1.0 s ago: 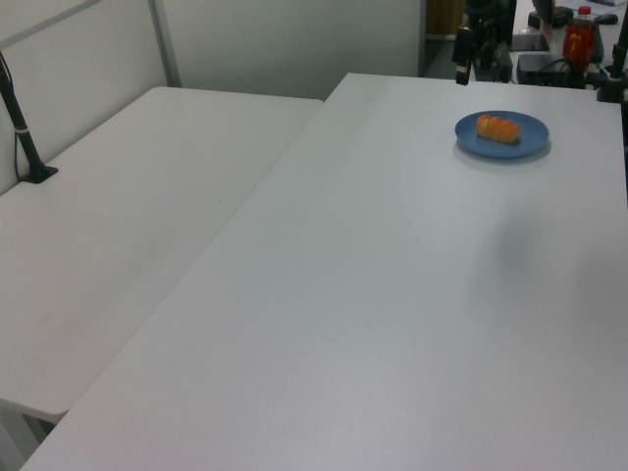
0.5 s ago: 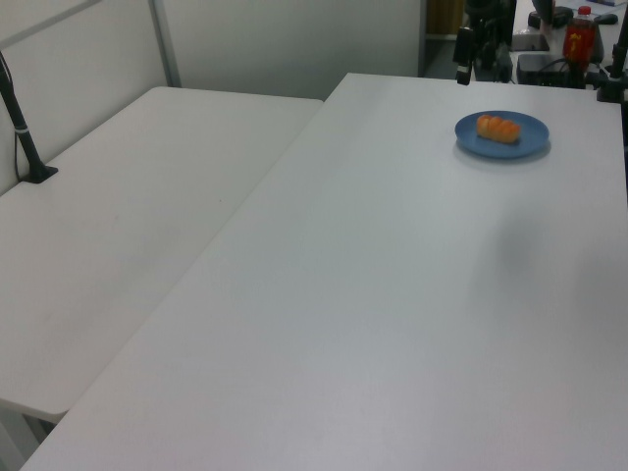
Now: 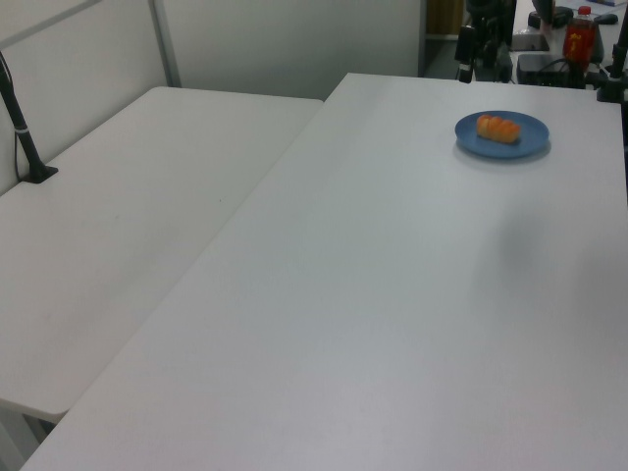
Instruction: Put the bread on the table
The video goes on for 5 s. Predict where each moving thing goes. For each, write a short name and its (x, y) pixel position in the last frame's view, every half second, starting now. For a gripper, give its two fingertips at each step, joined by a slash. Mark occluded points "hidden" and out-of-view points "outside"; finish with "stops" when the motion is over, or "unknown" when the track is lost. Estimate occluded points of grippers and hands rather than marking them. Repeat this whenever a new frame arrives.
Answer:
golden bread roll: (498, 129) (498, 129) (498, 129) (498, 129) (498, 129) (498, 128) (496, 128) (499, 128) (499, 127) (497, 117) (482, 90)
gripper: (487, 68)/(465, 82) (491, 60)/(469, 74) (504, 49)/(483, 62) (519, 52)/(499, 67) (521, 92)/(500, 109) (514, 114)/(494, 130) (509, 119)/(490, 136) (509, 121)/(490, 137) (502, 128)/(495, 135) (499, 129)/(496, 131) (487, 88)/(485, 90)

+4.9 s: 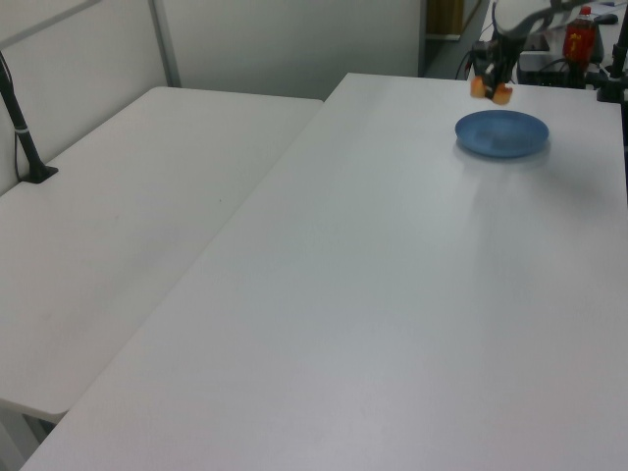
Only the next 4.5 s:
golden bread roll: (492, 90) (449, 89) (414, 103) (408, 121) (405, 126) (403, 113) (396, 124) stops
gripper: (493, 98)/(491, 100) (453, 76)/(450, 78) (413, 108)/(411, 110) (408, 125)/(407, 128) (405, 129)/(400, 139) (406, 112)/(394, 134) (406, 112)/(394, 134) (405, 94)/(390, 115) (438, 56)/(418, 65) (482, 61)/(462, 68)

